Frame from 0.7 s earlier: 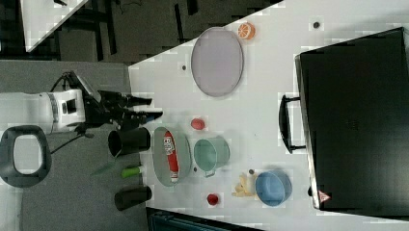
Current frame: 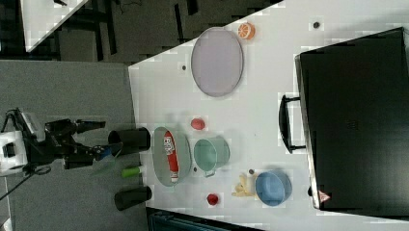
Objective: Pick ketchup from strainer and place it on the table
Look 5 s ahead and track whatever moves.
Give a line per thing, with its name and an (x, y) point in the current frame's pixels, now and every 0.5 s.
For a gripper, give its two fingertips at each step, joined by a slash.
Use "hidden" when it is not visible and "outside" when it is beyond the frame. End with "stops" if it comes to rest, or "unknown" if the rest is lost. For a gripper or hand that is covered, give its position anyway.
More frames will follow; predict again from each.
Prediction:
red ketchup bottle: (171, 155) (171, 155) (171, 155) (171, 155) (171, 155) (170, 156) (170, 156) (162, 156) (132, 153) (158, 128) (185, 106)
black robot gripper: (105, 124)/(111, 151) (117, 135)/(119, 153) (129, 145)/(127, 155) (143, 154)/(137, 158) (171, 157)/(167, 158) (174, 154)/(171, 156) (172, 151)/(169, 153) (164, 149)/(161, 151) (138, 148)/(134, 151) (165, 122)/(161, 123) (194, 99)/(189, 98)

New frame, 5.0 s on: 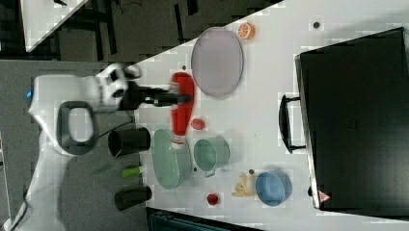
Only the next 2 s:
red ketchup bottle: (181, 105) (221, 112) (235, 119) (239, 126) (243, 132)
black robot gripper: (190, 98)/(185, 97) (230, 108)/(225, 103) (243, 116)/(238, 111) (245, 123)/(240, 120) (246, 130)/(242, 127)

